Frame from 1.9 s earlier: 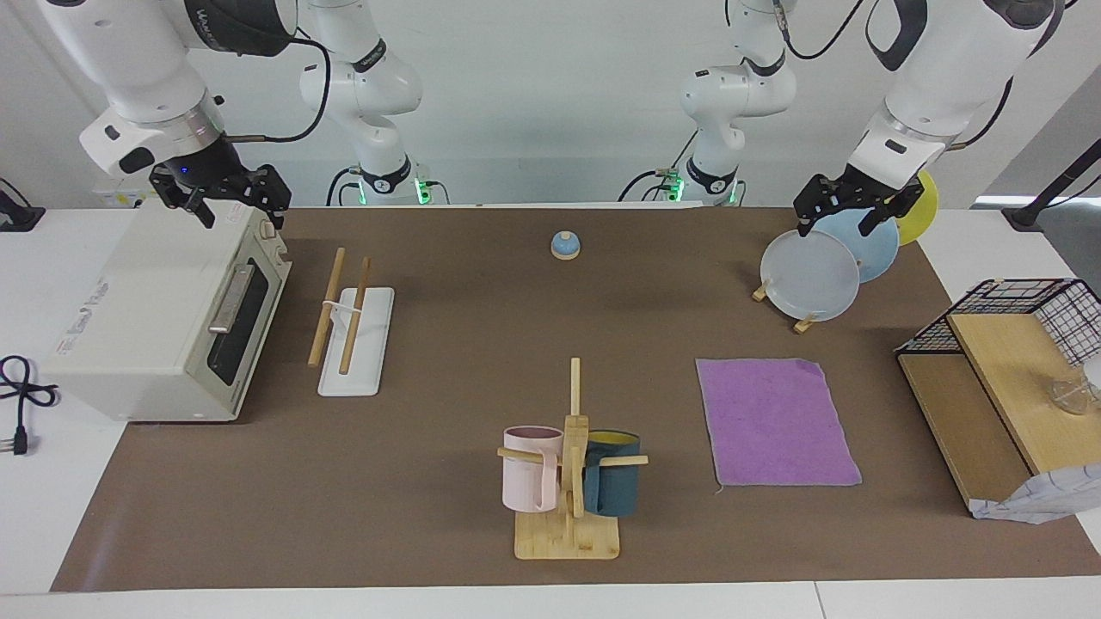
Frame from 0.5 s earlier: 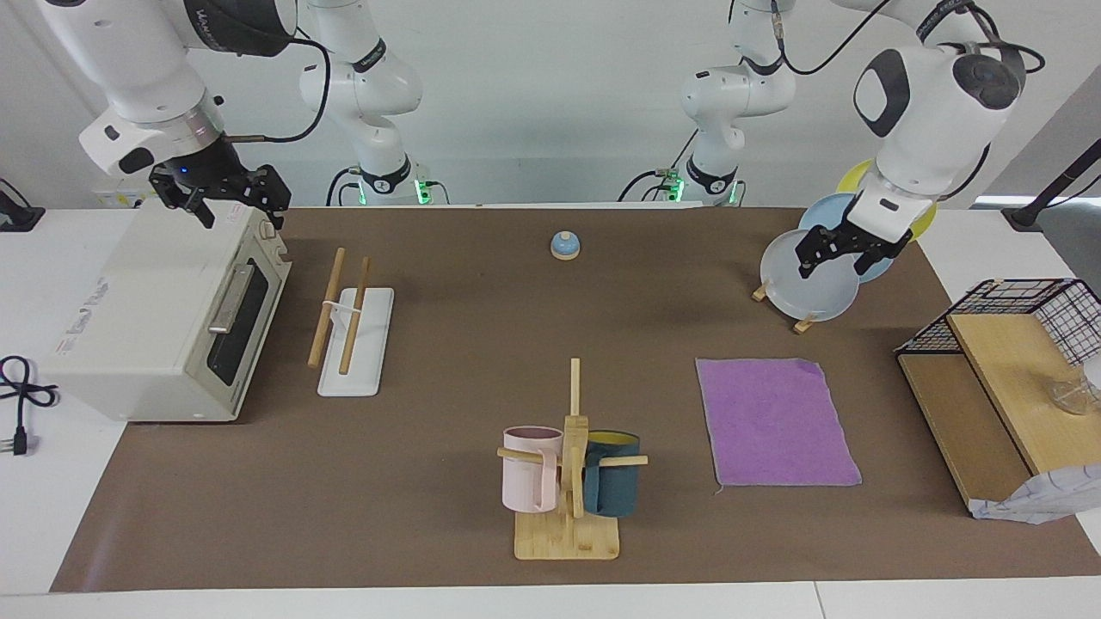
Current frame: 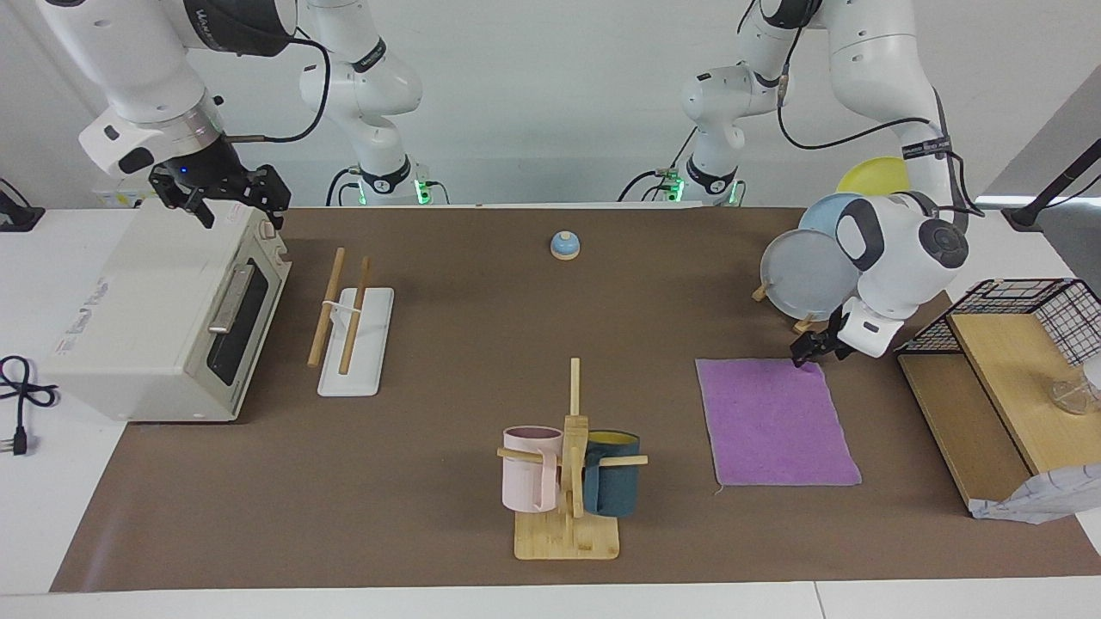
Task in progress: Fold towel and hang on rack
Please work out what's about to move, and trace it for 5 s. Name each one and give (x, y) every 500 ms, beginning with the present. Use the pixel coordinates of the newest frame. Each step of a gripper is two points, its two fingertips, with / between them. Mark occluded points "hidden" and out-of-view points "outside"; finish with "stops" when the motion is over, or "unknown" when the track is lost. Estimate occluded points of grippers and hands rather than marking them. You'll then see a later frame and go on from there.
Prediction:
purple and gray towel: (776, 421) (776, 421) (776, 421) (776, 421) (776, 421) (777, 420) (734, 407) (726, 404) (718, 400) stops
robot's left gripper: (799, 364)/(839, 356) (800, 373)/(833, 365) (805, 374)/(828, 369) (809, 374)/(821, 371) (815, 373)/(816, 373) (820, 368)/(821, 368) (699, 353)/(700, 353) (692, 354)/(694, 354) (675, 351)/(712, 353) (671, 349)/(716, 351) (720, 348)/(768, 345)

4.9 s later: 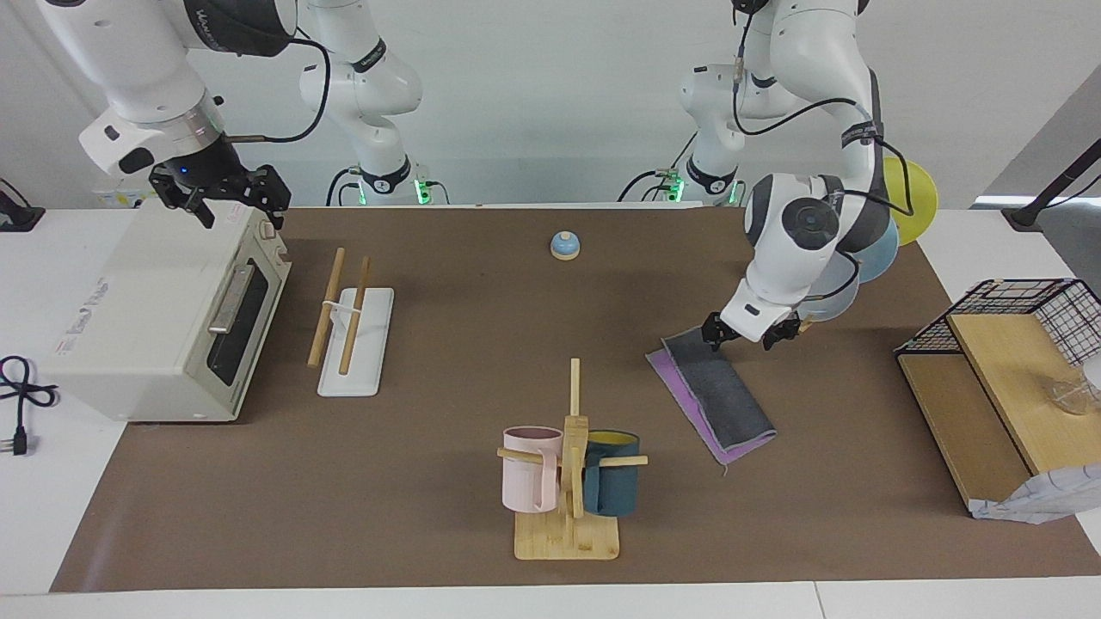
purple and gray towel: (712, 397) (712, 397) (712, 397) (712, 397) (712, 397) (712, 397) (714, 394) (706, 360) (673, 322) (611, 291) (551, 273)
robot's left gripper: (715, 349)/(763, 347) (712, 355)/(756, 352) (706, 359)/(740, 355) (702, 356)/(732, 353) (702, 358)/(721, 355) (711, 357)/(712, 357) (715, 356)/(716, 355) (715, 339)/(716, 338) (679, 309)/(679, 308) (629, 264)/(629, 263) (555, 253)/(554, 252)
robot's right gripper: (212, 223)/(277, 225) (212, 223)/(277, 225) (212, 223)/(277, 225) (212, 223)/(277, 225) (212, 223)/(277, 225) (212, 223)/(277, 225) (212, 223)/(277, 225) (212, 223)/(277, 225) (214, 223)/(279, 225) (256, 227)/(318, 225) (325, 213)/(363, 226)

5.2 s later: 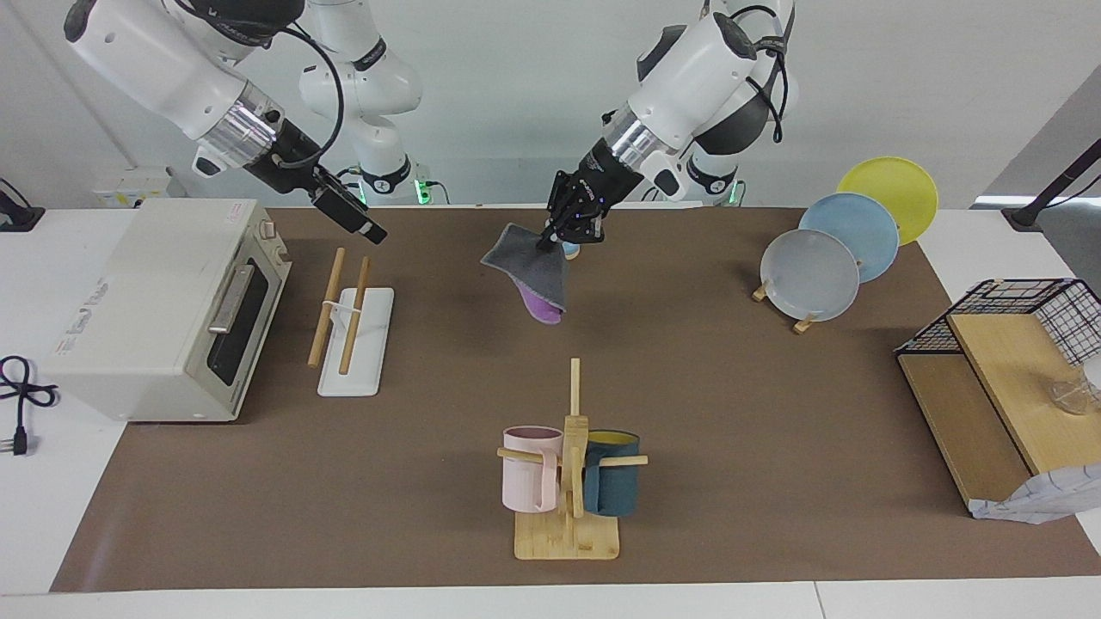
purple and gray towel: (532, 268) (520, 262) (521, 263) (521, 262) (524, 263) (521, 264) (485, 279) (432, 282) (388, 295) (365, 299) (345, 295)
robot's left gripper: (541, 248)/(541, 247) (525, 238)/(524, 237) (525, 238)/(524, 237) (525, 238)/(524, 237) (525, 239)/(525, 238) (525, 239)/(523, 237) (540, 256)/(525, 221) (626, 299)/(615, 261) (748, 315)/(752, 286) (808, 300)/(842, 285) (826, 270)/(879, 262)
robot's right gripper: (364, 214)/(382, 238) (492, 213)/(495, 247) (486, 212)/(487, 248) (495, 214)/(500, 245) (502, 235)/(504, 243) (495, 237)/(495, 237) (471, 232)/(471, 233) (412, 233)/(413, 233) (355, 248)/(356, 248) (324, 261)/(325, 261) (290, 272)/(291, 272)

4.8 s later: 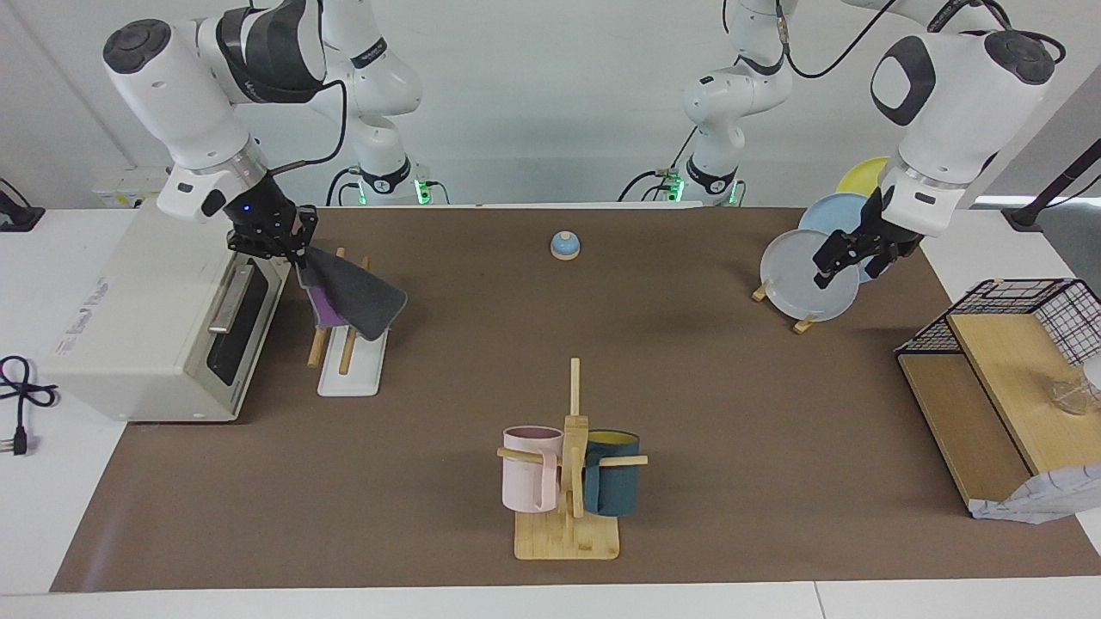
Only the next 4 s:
robot's right gripper: (300, 267)/(301, 266) (282, 273)/(283, 273) (281, 273)/(289, 270) (254, 276)/(302, 258) (208, 233)/(271, 220) (231, 206)/(295, 206) (223, 209)/(287, 210) stops

